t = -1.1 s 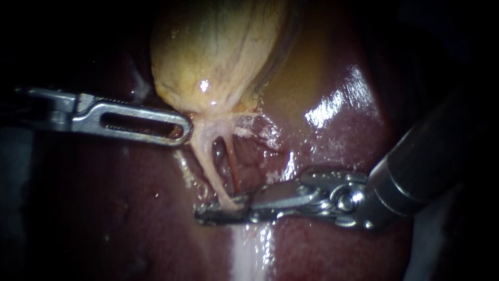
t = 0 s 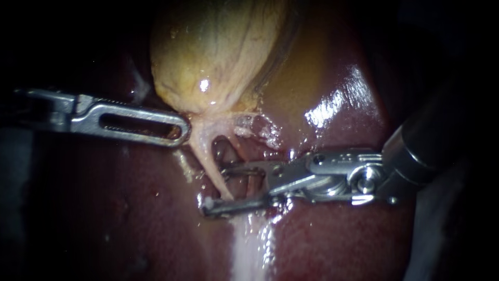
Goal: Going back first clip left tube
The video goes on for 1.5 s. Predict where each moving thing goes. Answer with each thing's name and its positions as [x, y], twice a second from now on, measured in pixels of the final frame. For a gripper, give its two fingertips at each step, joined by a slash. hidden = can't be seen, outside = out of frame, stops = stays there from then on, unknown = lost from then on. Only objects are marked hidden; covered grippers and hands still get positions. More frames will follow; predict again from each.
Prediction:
right gripper: [221, 169]/[205, 213] [249, 167]/[247, 215] [284, 144]/[287, 199] [292, 143]/[296, 197]

